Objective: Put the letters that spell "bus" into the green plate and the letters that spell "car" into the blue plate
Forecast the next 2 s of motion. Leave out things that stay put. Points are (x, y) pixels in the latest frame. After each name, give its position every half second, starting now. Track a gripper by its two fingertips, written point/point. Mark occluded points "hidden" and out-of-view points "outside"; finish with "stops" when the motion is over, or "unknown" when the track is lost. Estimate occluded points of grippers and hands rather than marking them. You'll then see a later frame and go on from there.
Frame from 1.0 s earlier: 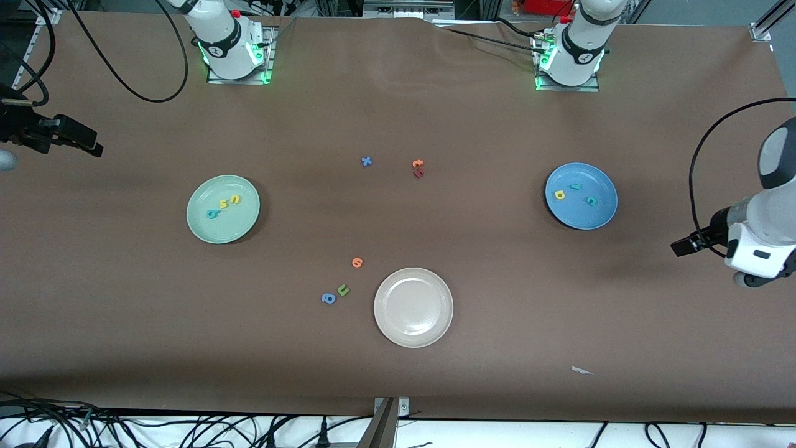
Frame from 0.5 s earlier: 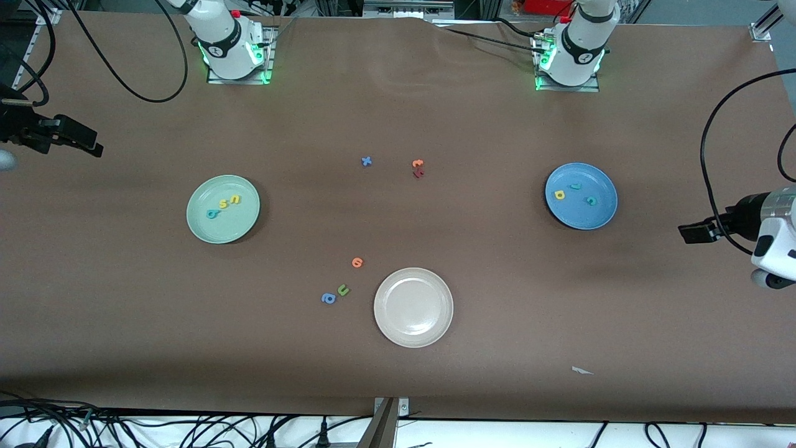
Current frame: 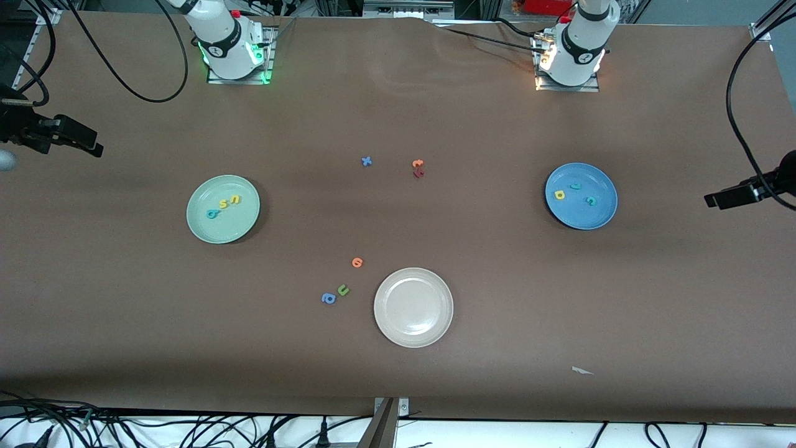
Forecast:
robot's left gripper: (708, 200)/(751, 183) (698, 179)/(741, 168) (688, 180)/(733, 171) (682, 184)/(727, 176) (680, 198)/(725, 192)

